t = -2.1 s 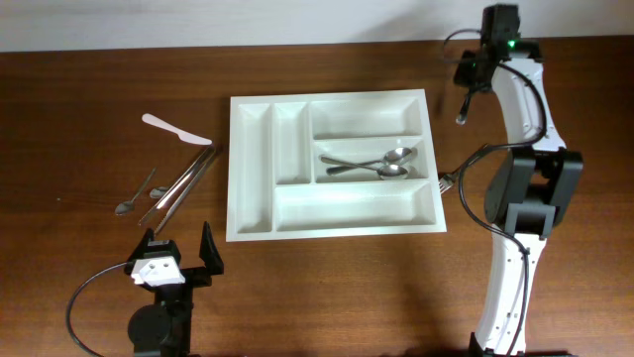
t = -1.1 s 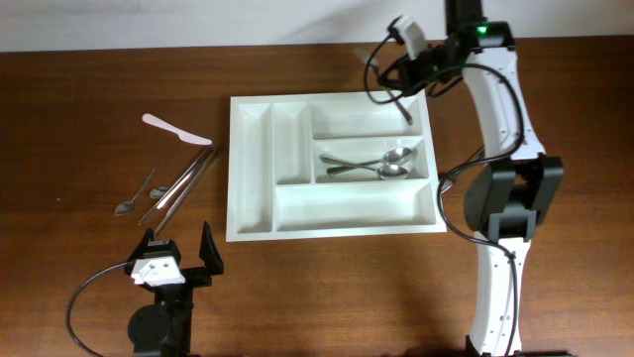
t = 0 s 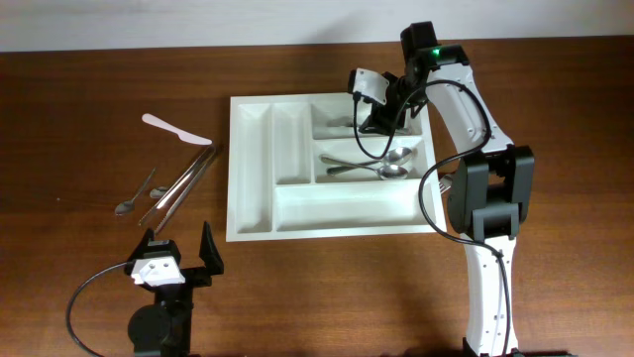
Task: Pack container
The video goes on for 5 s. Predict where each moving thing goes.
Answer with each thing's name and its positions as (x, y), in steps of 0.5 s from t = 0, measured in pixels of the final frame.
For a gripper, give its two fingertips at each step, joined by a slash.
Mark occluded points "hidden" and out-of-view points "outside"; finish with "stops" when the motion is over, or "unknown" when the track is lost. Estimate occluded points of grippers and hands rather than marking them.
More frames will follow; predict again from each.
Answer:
robot's right gripper: (360, 130)/(365, 102) (356, 77)/(382, 55) (457, 77)/(486, 104) (506, 106)/(547, 134) (509, 106)/(550, 134) (494, 129)/(529, 162) (457, 134)/(478, 171) (454, 158)/(472, 191) (439, 157)/(458, 189) (443, 174)/(451, 188) (449, 178)/(452, 183)

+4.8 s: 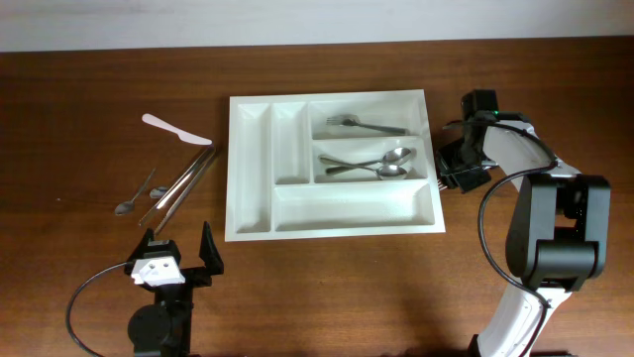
metal fork: (465, 168) (480, 172) (500, 136) (438, 95) (395, 82) (373, 92) (365, 110) (364, 121) stops
robot's right gripper: (446, 178)/(448, 182) (469, 178)/(473, 184) (489, 135)/(494, 140) (432, 91)/(437, 96) (378, 71)/(381, 79) (353, 94)/(354, 102) (351, 110)/(352, 118) (341, 94)/(346, 126) (358, 57)/(396, 82) (454, 95)/(505, 96) (516, 108)/(567, 116)

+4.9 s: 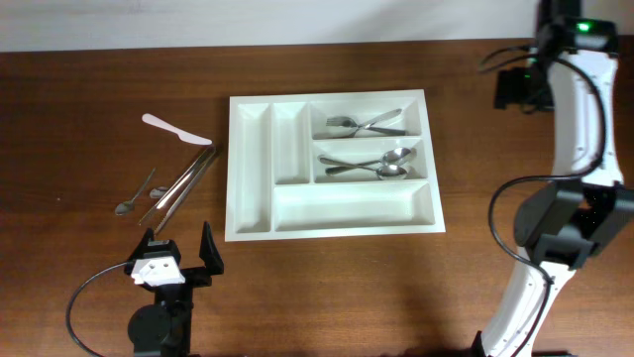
robot's left gripper: (151, 235)/(204, 227) (150, 232)/(204, 225) (128, 220)/(189, 212) (141, 193)/(197, 185) (169, 189)/(218, 188) (143, 135)/(191, 145) (164, 152)/(206, 163) (169, 161)/(207, 170) (170, 166)/(205, 172) (188, 166)/(191, 167) (189, 167)/(192, 167)

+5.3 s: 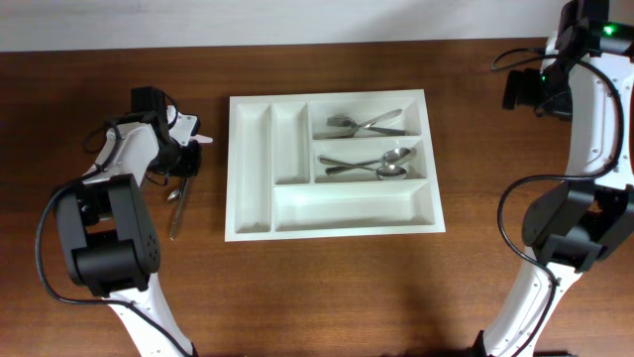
metal tongs: (180, 193) (183, 193) (183, 193) (193, 192) (191, 191) (186, 192) (183, 179) (193, 144) (199, 130) (197, 116) (232, 131)
robot's left gripper: (188, 167)/(192, 167) (180, 159)/(200, 160) (181, 145)/(203, 147) (206, 142)/(227, 147) (209, 144)/(215, 146) (205, 143)/(210, 145) (191, 142)/(198, 143) (200, 92)/(207, 93) (200, 68)/(207, 70) (194, 58)/(202, 59) (247, 64)/(255, 68)

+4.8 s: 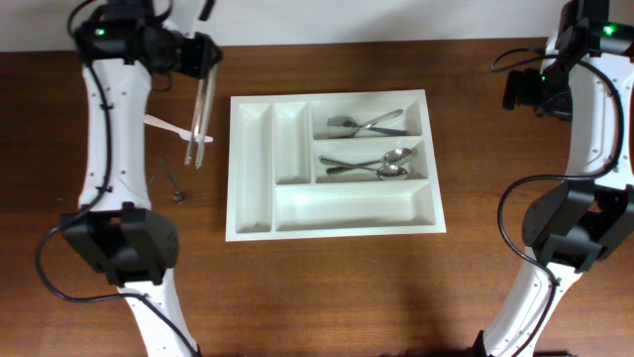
metal tongs: (202, 114) (291, 165) (336, 202) stops
pale pink plastic knife: (177, 130) (177, 130) (177, 130) (177, 130) (177, 130) (177, 130) (177, 130) (177, 130) (177, 130) (171, 139) (160, 154)
robot's left gripper: (213, 53)/(221, 55) (341, 125)/(346, 132) (386, 194)/(387, 202) (391, 186)/(391, 207) (390, 137)/(397, 162) (197, 62)/(226, 64) (172, 92)/(214, 74) (171, 143)/(193, 110) (166, 144)/(178, 110) (175, 152)/(182, 133) (172, 152)/(172, 152)

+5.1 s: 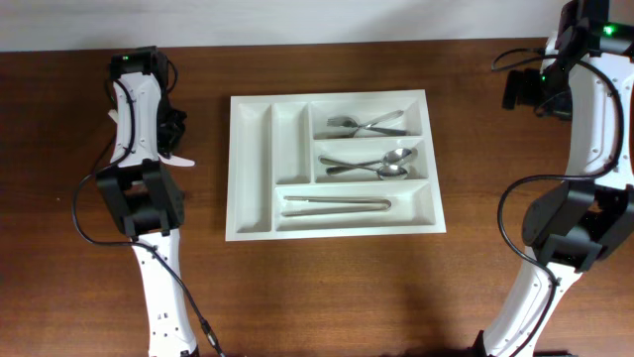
pale pink plastic knife: (160, 155) (160, 155) (160, 155) (160, 155) (160, 153) (164, 147) (167, 144) (169, 136) (206, 113) (280, 119) (278, 139)
robot's left gripper: (168, 157)/(173, 148) (147, 155)/(158, 135) (144, 152)/(151, 138) (142, 158)/(152, 139) (148, 150)/(153, 139) (153, 145)/(155, 141) (159, 133)/(161, 130) (160, 124)/(163, 121) (201, 96)/(205, 94) (284, 97)/(289, 97) (285, 123)/(290, 123)

